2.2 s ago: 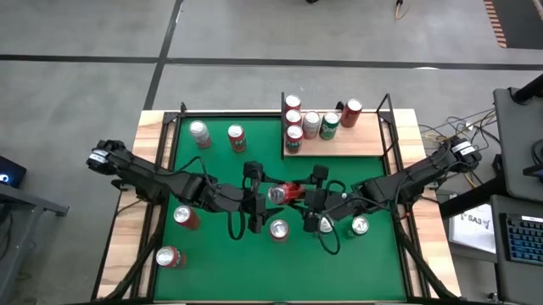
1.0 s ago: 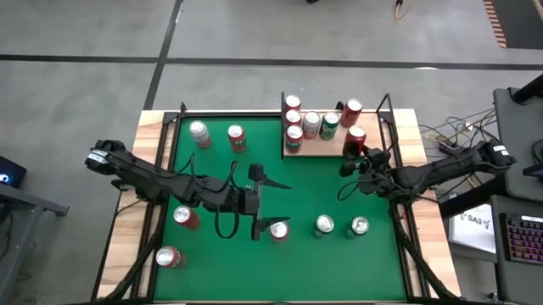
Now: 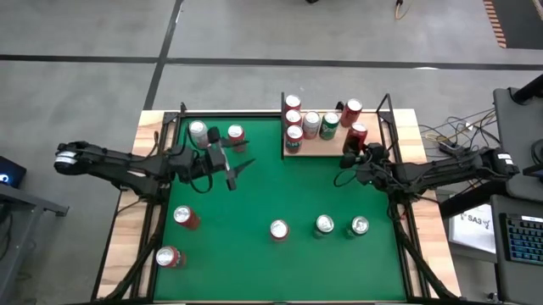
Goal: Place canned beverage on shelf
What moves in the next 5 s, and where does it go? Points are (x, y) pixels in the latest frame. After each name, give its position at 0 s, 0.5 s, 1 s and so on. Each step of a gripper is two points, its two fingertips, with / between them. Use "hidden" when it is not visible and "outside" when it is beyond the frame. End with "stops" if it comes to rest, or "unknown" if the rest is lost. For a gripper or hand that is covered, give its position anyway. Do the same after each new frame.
red cola can: (356, 139) (356, 139) (356, 140) (356, 140) (356, 139) (356, 137) (354, 137) (352, 137) (351, 137) (348, 137) (345, 136)

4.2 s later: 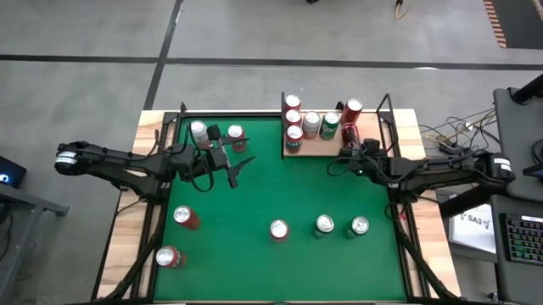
red cola can: (350, 137) (347, 137) (343, 136) (339, 136) (314, 152) (288, 168) (275, 176) (267, 178) (263, 173) stops
robot's left gripper: (250, 139)/(255, 155) (250, 139)/(255, 155) (252, 144)/(256, 160) (257, 156)/(258, 174) (269, 160)/(270, 177) (272, 161)/(271, 184) (272, 168)/(267, 195) (271, 168)/(267, 192) (270, 164)/(269, 185) (271, 160)/(272, 179) (272, 159)/(272, 179)
robot's right gripper: (344, 147)/(358, 147) (343, 145)/(356, 144) (341, 141)/(353, 139) (335, 143)/(347, 139) (312, 171)/(315, 154) (288, 185)/(293, 164) (279, 189)/(285, 169) (269, 189)/(275, 169) (268, 184)/(278, 162) (274, 180)/(285, 159) (267, 179)/(275, 158)

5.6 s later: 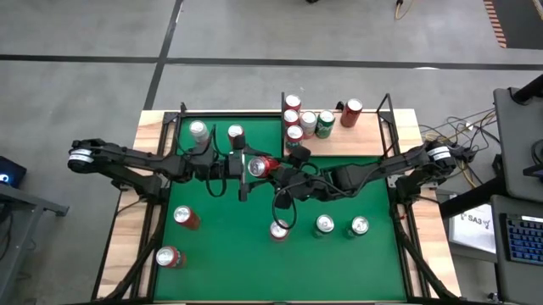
red cola can: (266, 167) (268, 166) (286, 152) (324, 142) (349, 136) (354, 137) stops
robot's left gripper: (271, 157)/(272, 180) (270, 156)/(271, 180) (263, 154)/(263, 181) (254, 150)/(255, 178) stops
robot's right gripper: (269, 174)/(275, 158) (272, 173)/(279, 157) (290, 162)/(299, 148) (325, 148)/(337, 137) (340, 144)/(353, 140) (343, 143)/(356, 141) (342, 145)/(356, 144) stops

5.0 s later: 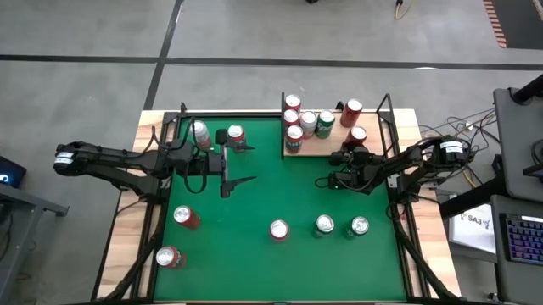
robot's right gripper: (342, 143)/(359, 144) (342, 143)/(359, 144) (338, 142)/(355, 142) (337, 142)/(354, 142) (337, 142)/(354, 142) (338, 138)/(356, 138) (344, 130)/(362, 129) (326, 134)/(340, 128) (347, 151)/(348, 151) (350, 143)/(351, 143) (354, 136)/(354, 136)

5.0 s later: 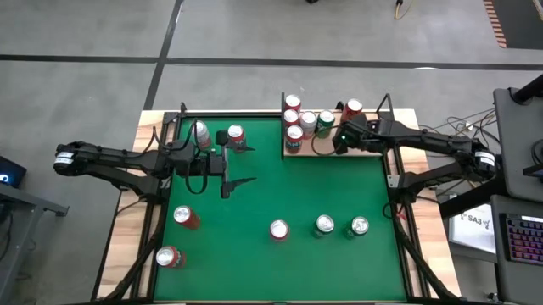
robot's left gripper: (255, 150)/(256, 176) (256, 142)/(260, 166) (273, 128)/(277, 140) (271, 122)/(271, 123) (273, 120)/(273, 120) (279, 120)/(279, 120) (281, 119)/(281, 119) (283, 122)/(283, 122) (278, 121)/(278, 121) (275, 127)/(275, 127) (267, 131)/(267, 131)
robot's right gripper: (354, 136)/(354, 136) (353, 131)/(354, 131) (339, 116)/(340, 115) (338, 115)/(339, 114) (341, 110)/(341, 110) (340, 110)/(340, 110) (338, 111)/(339, 111) (338, 111)/(339, 111) (328, 122)/(328, 122) (313, 135)/(313, 135) (305, 137)/(305, 136)

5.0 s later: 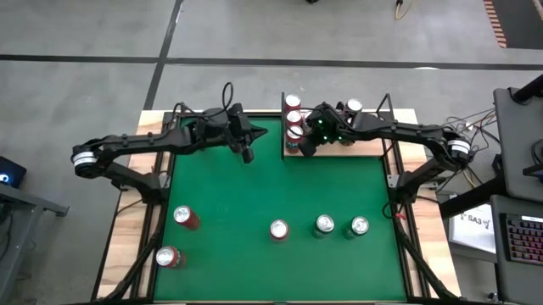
robot's left gripper: (267, 131)/(267, 131) (266, 134)/(266, 134) (268, 141)/(268, 141) (268, 141)/(268, 141) (268, 141)/(268, 141) (268, 141)/(268, 141) (267, 141)/(267, 141) (267, 141)/(267, 141) (267, 141)/(267, 141) (271, 164)/(271, 164) (270, 183)/(270, 183)
robot's right gripper: (305, 137)/(305, 136) (302, 137)/(302, 137) (315, 129)/(316, 129) (349, 138)/(349, 138) (354, 136)/(354, 136) (353, 137)/(353, 137) (355, 132)/(355, 132) (355, 128)/(355, 128) (351, 128)/(351, 128) (339, 138)/(339, 138) (332, 160)/(332, 159)

